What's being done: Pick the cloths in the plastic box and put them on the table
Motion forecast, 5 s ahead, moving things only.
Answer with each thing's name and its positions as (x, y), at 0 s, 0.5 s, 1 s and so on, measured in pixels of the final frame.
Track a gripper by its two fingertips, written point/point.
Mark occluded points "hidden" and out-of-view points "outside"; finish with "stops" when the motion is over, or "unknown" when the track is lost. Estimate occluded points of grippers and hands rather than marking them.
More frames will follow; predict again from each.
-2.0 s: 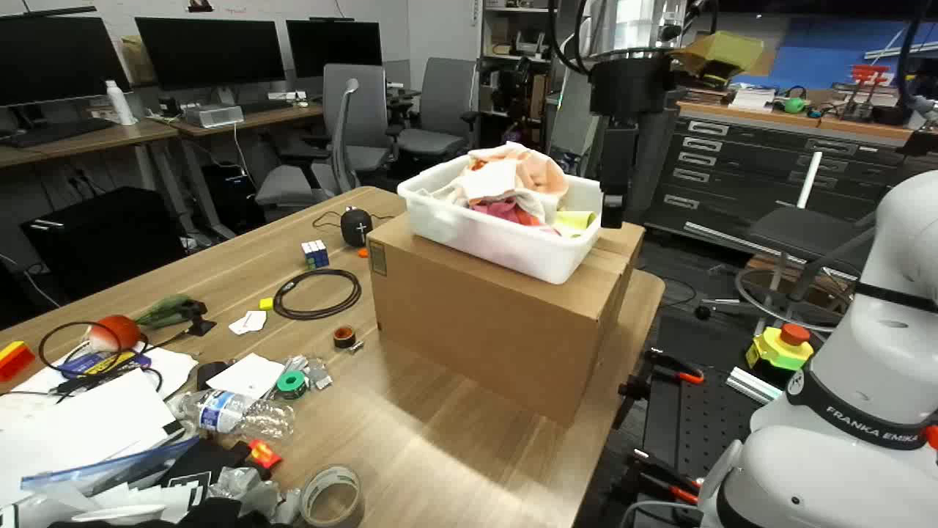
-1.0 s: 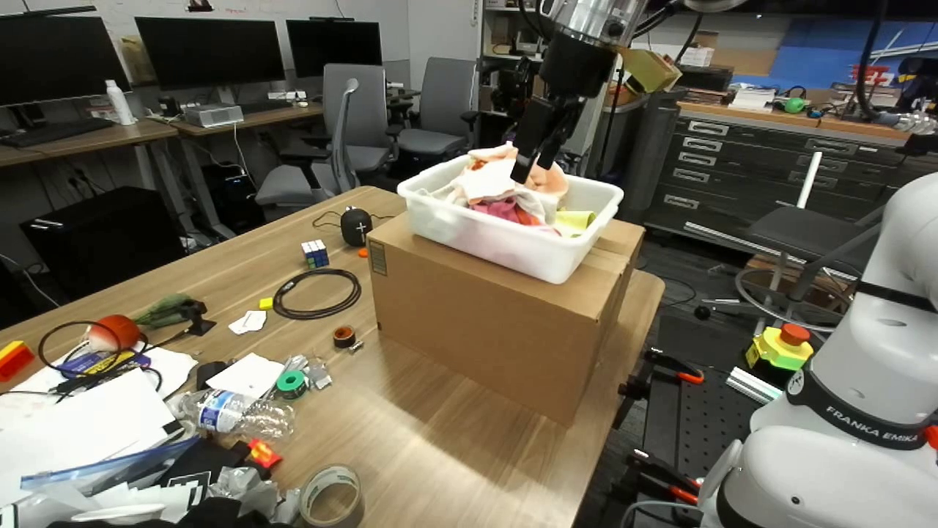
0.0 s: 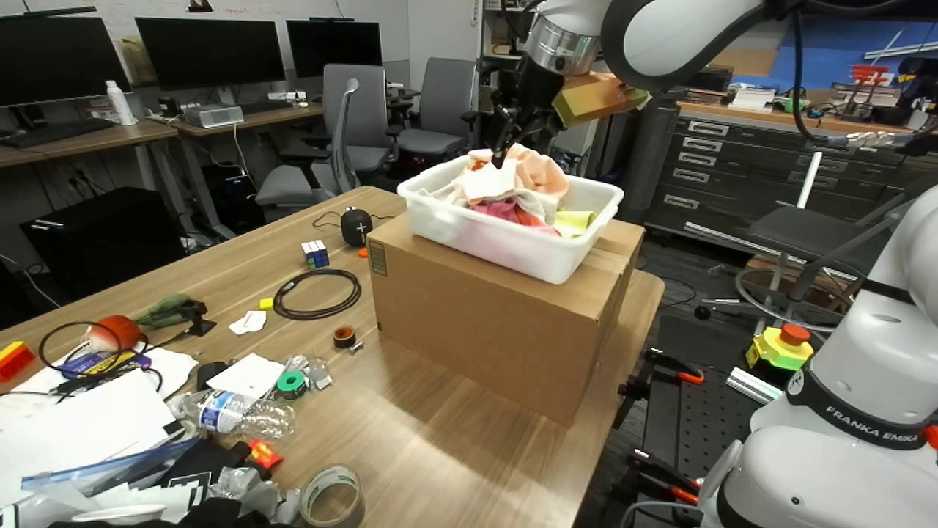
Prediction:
peach cloth: (519, 176) (520, 179) (520, 181) (520, 182) (520, 183) (520, 176) (522, 147) (518, 114) (516, 101) (484, 90) (439, 110)
off-white towel: (485, 188) (485, 189) (485, 191) (485, 193) (485, 194) (484, 187) (485, 151) (489, 92) (487, 67) (437, 113) (412, 191)
gripper: (537, 150)/(497, 164) (532, 163)/(492, 176) (529, 176)/(490, 186) (516, 179)/(481, 187) (500, 188)/(487, 191) (493, 176)/(490, 177) (511, 101)/(507, 101) (526, 13)/(522, 11) outside outside (416, 2)/outside

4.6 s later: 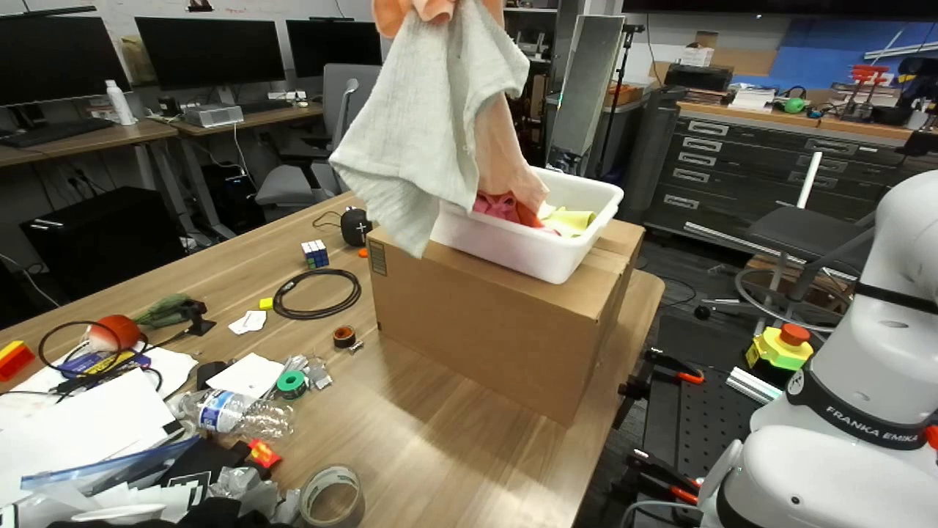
peach cloth: (476, 88) (429, 116) (382, 146) (337, 195) (315, 393) (393, 471) stops
off-white towel: (425, 125) (409, 207) (397, 285) (410, 334) (410, 425) hidden hidden hidden hidden hidden hidden
gripper: outside (406, 15)/(402, 10) (388, 83)/(387, 77) (402, 114)/(405, 108) (357, 141)/(358, 129) (372, 124)/(359, 112) (455, 158)/(431, 162) (506, 171)/(471, 172) (525, 182)/(484, 184) (532, 192)/(488, 194) (537, 204)/(492, 207)

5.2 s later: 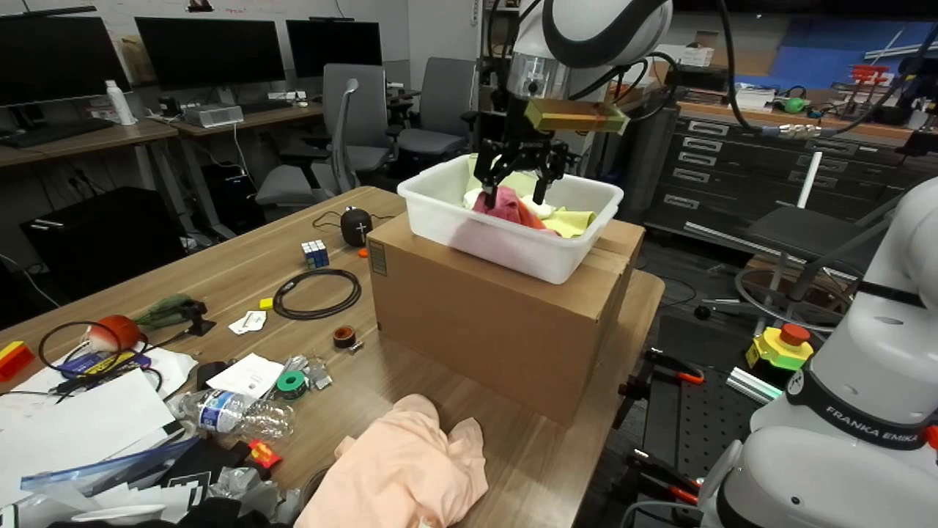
pink cloth with orange print: (504, 213) (505, 214) (505, 216) (501, 211) (488, 179) (474, 143) (461, 105) (429, 176) (437, 267) (446, 472) (447, 487)
gripper: (534, 202)/(491, 206) (528, 205)/(487, 212) (517, 215)/(491, 219) (500, 211)/(494, 211) (491, 156)/(486, 155) (489, 54)/(484, 51) (471, 9)/(466, 5) (416, 87)/(409, 84) (410, 172)/(403, 170) (467, 210)/(464, 217) (486, 152)/(465, 156)

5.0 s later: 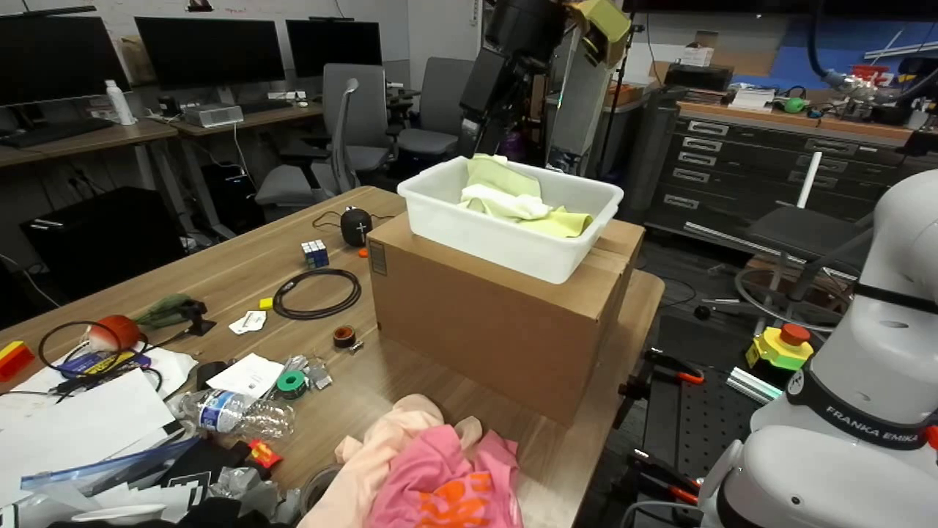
pale green cloth: (501, 194) (501, 194) (501, 194) (501, 194) (501, 194) (501, 195) (501, 196) (500, 197) (496, 174) (491, 139) (495, 105)
gripper: (486, 152)/(465, 156) (509, 133)/(479, 141) (527, 143)/(499, 163) (520, 154)/(493, 175) (515, 179)/(489, 196) (514, 202)/(489, 217) (508, 210)/(491, 220) (497, 212)/(493, 214) (488, 198)/(487, 198) (499, 101)/(498, 100) (516, 20)/(515, 19)

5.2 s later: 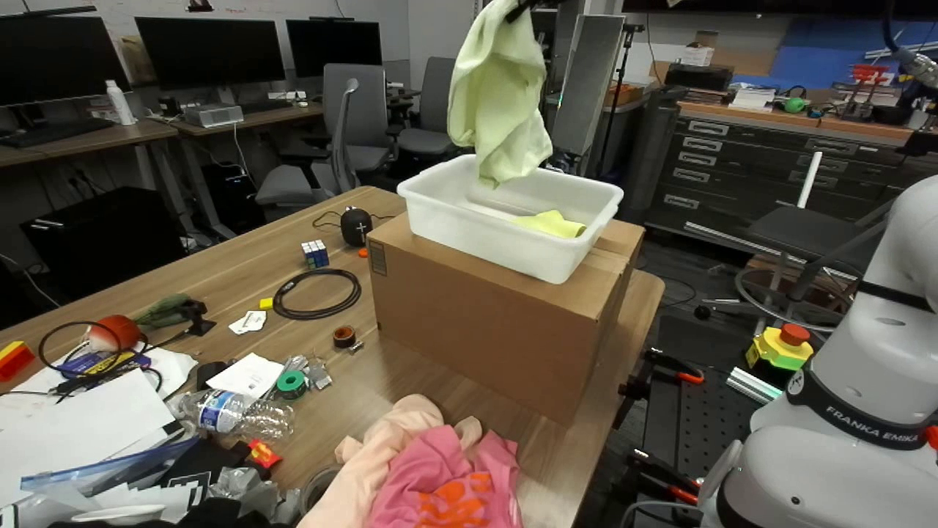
pale green cloth: (498, 91) (478, 170) (454, 231) (420, 253) (377, 314) (361, 469) stops
gripper: (509, 19)/(508, 18) (473, 97)/(472, 97) (443, 167)/(443, 167) (415, 152)/(415, 151) (367, 102)/(366, 102) (388, 91)/(380, 97) (460, 98)/(438, 106) (517, 140)/(489, 151) (551, 166)/(519, 176) (560, 194)/(525, 205) (566, 217)/(530, 227)

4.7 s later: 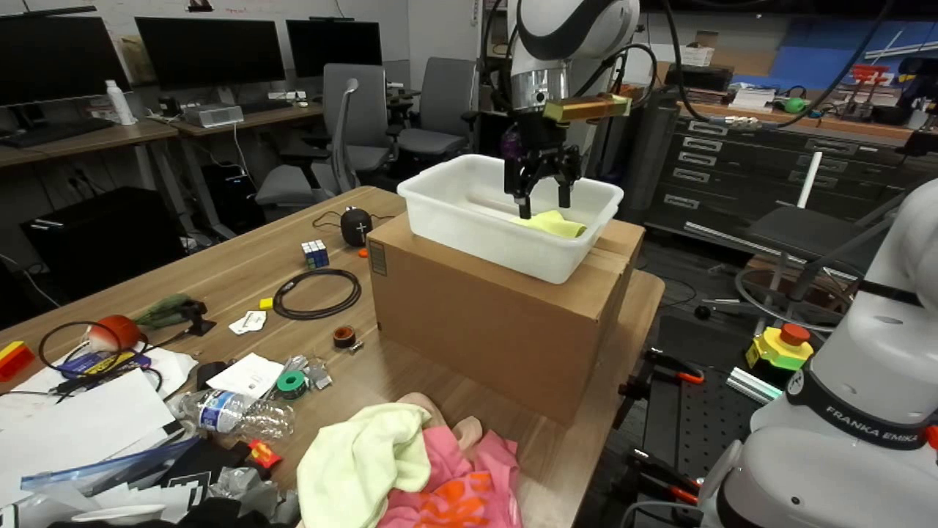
yellow cloth: (548, 229) (548, 229) (546, 230) (544, 230) (544, 230) (543, 230) (541, 231) (535, 230) (530, 206) (540, 142) (547, 87)
gripper: (563, 207)/(528, 218) (565, 221)/(529, 230) (555, 229)/(518, 235) (551, 235)/(514, 241) (548, 236)/(512, 241) (547, 237)/(512, 242) (535, 244)/(520, 247) (524, 248)/(521, 248) (518, 220)/(515, 220) (532, 141)/(530, 141) (532, 92)/(530, 92)

